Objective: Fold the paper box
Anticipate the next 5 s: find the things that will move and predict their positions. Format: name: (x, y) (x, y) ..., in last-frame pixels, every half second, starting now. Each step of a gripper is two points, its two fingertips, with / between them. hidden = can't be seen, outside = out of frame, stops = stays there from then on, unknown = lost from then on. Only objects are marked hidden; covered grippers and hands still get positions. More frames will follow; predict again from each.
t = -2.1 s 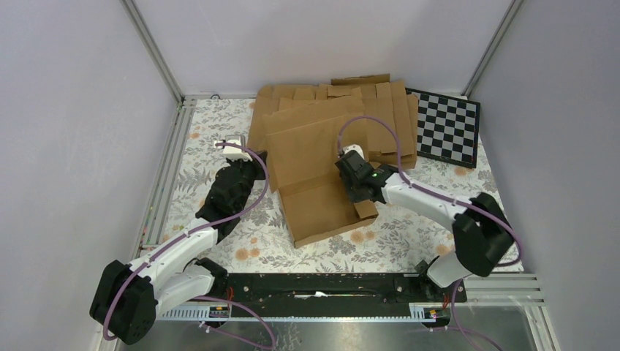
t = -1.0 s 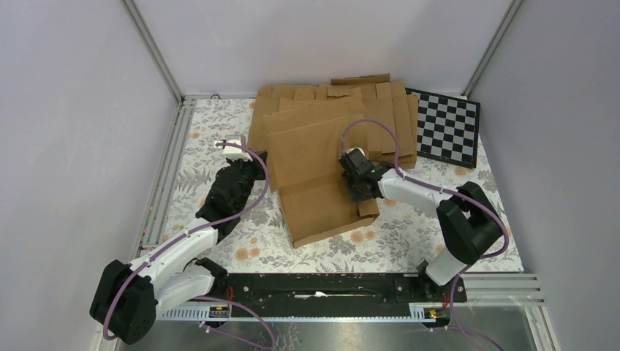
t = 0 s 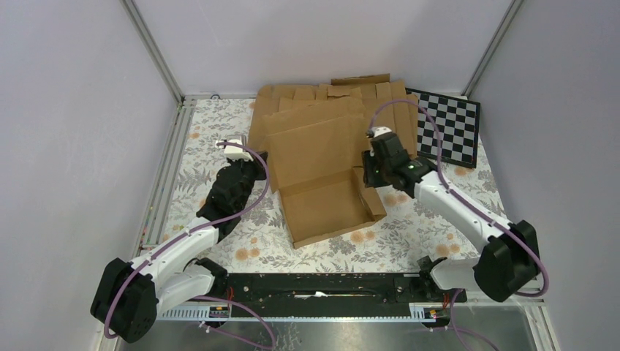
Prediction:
brown cardboard box: (321, 172) (322, 174) (324, 177) (324, 179) (324, 180) (323, 181) (323, 182) (324, 183) (327, 180) (326, 181) (325, 189)
robot's left gripper: (266, 151)/(266, 151) (266, 152)/(266, 152) (267, 154)/(267, 154) (269, 159)/(269, 159) (268, 159)/(268, 159) (270, 160)/(270, 160) (271, 161)/(271, 161) (275, 161)/(275, 161) (278, 160)/(278, 160) (284, 160)/(284, 160) (280, 170)/(280, 170)
robot's right gripper: (365, 179)/(374, 178) (374, 184)/(392, 192) (364, 185)/(376, 193) (381, 184)/(395, 193) (373, 196)/(381, 204) (369, 201)/(375, 207) (359, 204)/(368, 206) (371, 211)/(371, 211) (372, 208)/(372, 208) (362, 208)/(362, 208) (352, 201)/(365, 202)

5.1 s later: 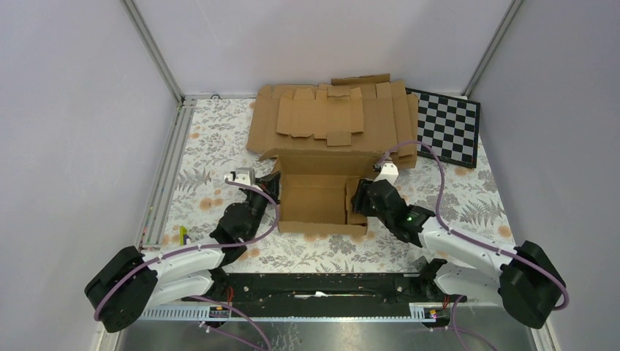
robot's right gripper: (352, 199)/(367, 199) (356, 200)/(377, 199) (372, 186)/(399, 186) (359, 183)/(369, 183) (355, 173)/(362, 174) (361, 183)/(383, 182) (370, 175)/(397, 174) (370, 165)/(380, 164) (373, 157)/(374, 157) (374, 162)/(376, 163) (375, 171)/(376, 171)

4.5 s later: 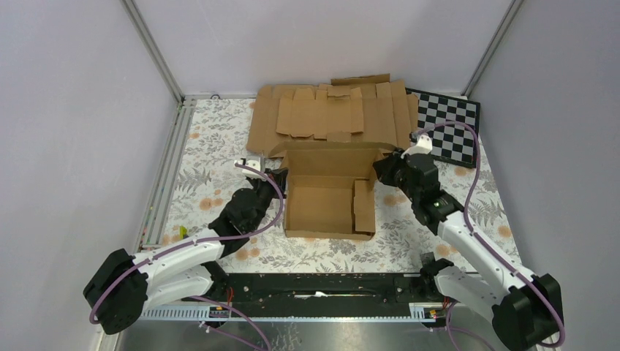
brown cardboard box: (330, 189) (330, 193) (330, 198) (329, 201) (329, 204) (329, 200) (332, 197) (335, 203) (336, 207) (337, 211) (337, 214)
robot's left gripper: (287, 169)/(287, 169) (287, 174)/(287, 174) (286, 178)/(286, 178) (286, 179)/(286, 179) (287, 183)/(287, 183) (289, 186)/(289, 186) (273, 192)/(294, 191) (274, 175)/(299, 186) (325, 187)/(342, 206) (342, 204)/(344, 206) (344, 213)/(344, 214)
robot's right gripper: (375, 164)/(376, 164) (375, 171)/(376, 172) (374, 176)/(375, 176) (374, 179)/(375, 179) (374, 182)/(375, 182) (372, 183)/(373, 183) (369, 186)/(370, 186) (368, 188)/(368, 188) (365, 197)/(365, 197) (363, 203)/(371, 203) (369, 204)/(388, 204)

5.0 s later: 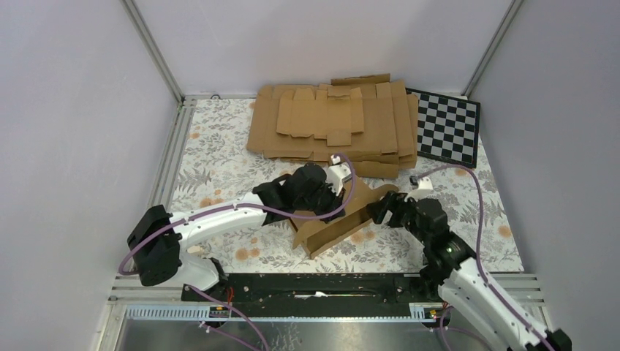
brown cardboard box: (337, 214) (335, 214) (333, 217) (332, 218) (331, 218) (315, 224) (329, 210) (330, 207) (329, 210) (326, 215) (325, 219)
robot's left gripper: (344, 212)/(345, 213) (339, 225)/(345, 231) (338, 236)/(348, 246) (304, 205)/(317, 210) (277, 216)/(293, 214) (273, 209)/(286, 205) (309, 178)/(321, 178) (284, 165)/(305, 164) (273, 215)/(291, 211) (276, 221)/(292, 214) (274, 216)/(286, 208)
robot's right gripper: (368, 205)/(387, 205) (375, 197)/(398, 197) (364, 200)/(386, 201) (363, 214)/(379, 215) (359, 195)/(376, 196) (347, 221)/(357, 220) (348, 233)/(371, 229) (360, 199)/(385, 197) (359, 180)/(382, 183) (358, 191)/(375, 194) (363, 216)/(376, 219)

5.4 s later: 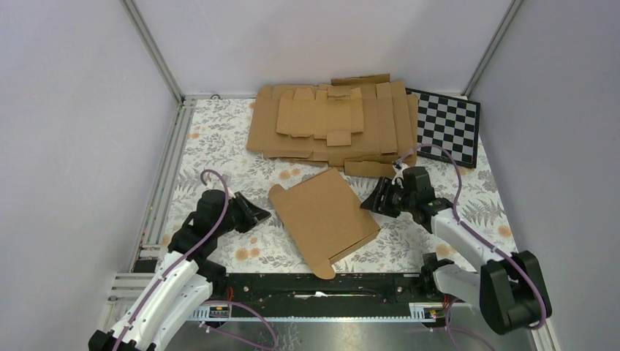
brown cardboard box: (325, 219) (322, 219) (320, 219) (319, 219) (323, 214) (331, 203) (339, 199) (348, 197) (355, 196) (350, 197) (345, 199)
robot's left gripper: (268, 214)/(269, 214) (273, 232)/(273, 232) (278, 231)/(278, 231) (280, 229)/(280, 229) (280, 229)/(280, 229) (287, 232)/(287, 232) (340, 205)/(340, 205) (344, 208)/(344, 208) (324, 202)/(336, 199) (327, 191)/(340, 190) (333, 192)/(341, 191)
robot's right gripper: (361, 205)/(371, 208) (362, 201)/(362, 201) (359, 203)/(367, 207) (358, 201)/(364, 203) (356, 204)/(359, 206) (364, 206)/(365, 206) (361, 210)/(363, 210) (358, 212)/(362, 213) (356, 210)/(361, 210) (356, 207)/(364, 207) (355, 202)/(369, 200)

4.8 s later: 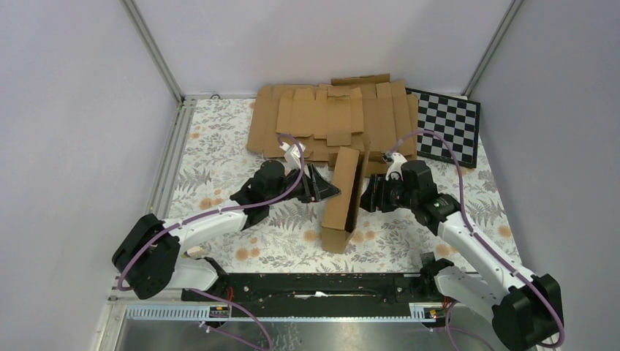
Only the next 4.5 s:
robot's left gripper: (331, 191)/(340, 190) (336, 193)/(344, 193) (339, 197)/(347, 196) (342, 200)/(350, 200) (338, 202)/(347, 201) (327, 207)/(332, 206) (331, 209)/(335, 208) (333, 207)/(338, 207) (308, 182)/(318, 182) (284, 154)/(299, 159)
robot's right gripper: (356, 203)/(368, 201) (353, 203)/(369, 203) (358, 206)/(375, 209) (358, 196)/(370, 204) (353, 200)/(364, 207) (335, 190)/(344, 194) (338, 190)/(352, 188) (342, 212)/(361, 203) (339, 213)/(361, 200) (343, 211)/(363, 197)

